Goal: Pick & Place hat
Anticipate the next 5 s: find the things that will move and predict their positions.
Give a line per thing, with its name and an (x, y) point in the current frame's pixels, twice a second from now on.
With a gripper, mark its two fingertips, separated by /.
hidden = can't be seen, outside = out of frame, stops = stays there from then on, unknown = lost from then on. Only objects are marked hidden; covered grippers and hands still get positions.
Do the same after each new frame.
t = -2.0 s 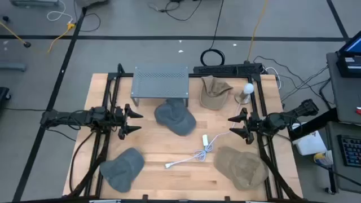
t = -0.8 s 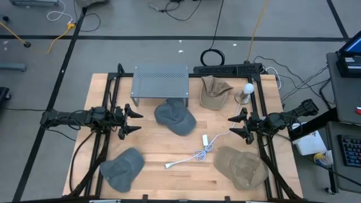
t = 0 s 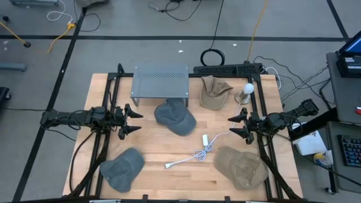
robot's right gripper: (228, 130)/(227, 121) (228, 130)/(227, 121) (228, 130)/(227, 122) (230, 126)/(229, 117) (230, 123)/(230, 113) (232, 116)/(233, 105) (236, 100)/(239, 89) (235, 96)/(239, 85) (232, 120)/(231, 107) (234, 127)/(232, 116) (232, 138)/(228, 127)

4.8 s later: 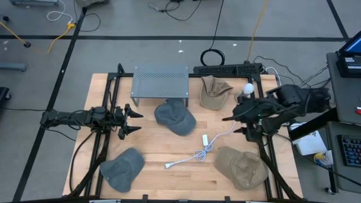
robot's right gripper: (233, 132)/(231, 121) (228, 144)/(223, 133) (225, 149)/(218, 140) (227, 149)/(219, 142) (228, 151)/(219, 145) (223, 150)/(216, 144) (218, 151)/(212, 146) (224, 156)/(217, 151) (227, 158)/(220, 154) (224, 156)/(220, 154) (226, 155)/(226, 155)

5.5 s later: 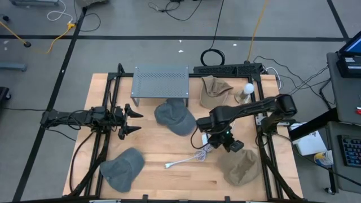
tan baseball cap: (239, 166) (244, 164) (232, 156) (214, 143) (199, 129) (183, 115) (178, 104) (181, 94) (184, 86) (187, 81) (189, 80)
robot's left gripper: (143, 117)/(142, 128) (143, 117)/(142, 128) (143, 117)/(142, 128) (143, 117)/(142, 128) (143, 117)/(142, 128) (143, 117)/(142, 128) (144, 117)/(142, 126) (138, 110)/(133, 116) (138, 101)/(136, 105) (152, 89)/(154, 95) (166, 83)/(171, 90)
robot's right gripper: (229, 151)/(229, 150) (240, 148)/(240, 148) (238, 141)/(238, 141) (228, 122)/(228, 122) (209, 111)/(209, 111) (203, 108)/(203, 108) (204, 100)/(204, 100) (206, 86)/(206, 86) (206, 84)/(206, 84) (210, 82)/(210, 82) (214, 82)/(214, 82)

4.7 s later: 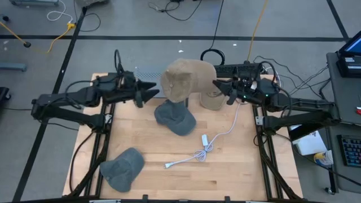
tan baseball cap: (188, 80) (190, 81) (195, 77) (194, 77) (194, 77) (193, 77) (190, 89) (174, 89) (167, 81) (172, 80) (173, 79)
robot's left gripper: (158, 83)/(161, 90) (167, 85)/(173, 91) (163, 83)/(168, 89) (175, 86)/(179, 92) (178, 88)/(179, 94) (178, 86)/(177, 88) (176, 85)/(175, 85) (171, 74)/(171, 74) (167, 69)/(166, 69) (170, 67)/(170, 67) (170, 66)/(170, 66)
robot's right gripper: (213, 81)/(213, 81) (215, 82)/(215, 82) (221, 80)/(221, 80) (216, 84)/(216, 84) (218, 79)/(218, 79) (217, 80)/(217, 80) (215, 86)/(215, 84) (214, 103)/(213, 98) stops

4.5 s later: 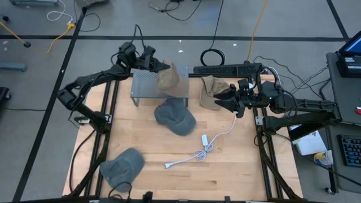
robot's left gripper: (170, 67)/(170, 67) (170, 66)/(170, 66) (169, 71)/(169, 70) (165, 69)/(165, 69) (163, 69)/(164, 68) (157, 70)/(160, 67) (150, 62)/(152, 60) (141, 62)/(139, 63) (137, 66)/(133, 64) (138, 69)/(134, 67) (138, 73)/(133, 72)
robot's right gripper: (215, 101)/(214, 96) (215, 100)/(214, 95) (215, 100)/(214, 95) (215, 101)/(214, 96) (216, 104)/(214, 99) (216, 104)/(214, 99) (215, 104)/(214, 98) (212, 107)/(212, 99) (218, 113)/(216, 101) (222, 112)/(218, 102) (223, 110)/(219, 101)

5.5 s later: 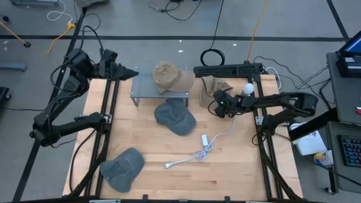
tan baseball cap: (215, 93) (213, 92) (212, 95) (216, 91) (215, 88) (221, 86) (227, 89) (227, 90) (226, 92) (216, 89) (212, 74)
robot's left gripper: (138, 73)/(133, 71) (138, 74)/(133, 72) (138, 73)/(133, 72) (135, 64)/(127, 65) (132, 61)/(124, 63) (132, 61)/(122, 63) (132, 62)/(123, 64) (132, 62)/(123, 65) (133, 66)/(122, 69) (134, 64)/(125, 66) (145, 67)/(135, 71)
robot's right gripper: (220, 105)/(216, 98) (216, 102)/(214, 100) (213, 104)/(213, 104) (217, 103)/(217, 103) (222, 96)/(222, 95) (233, 94)/(233, 94) (247, 104)/(247, 103) (248, 105)/(248, 105) (248, 105)/(248, 105) (236, 102)/(236, 101) (236, 88)/(236, 88)

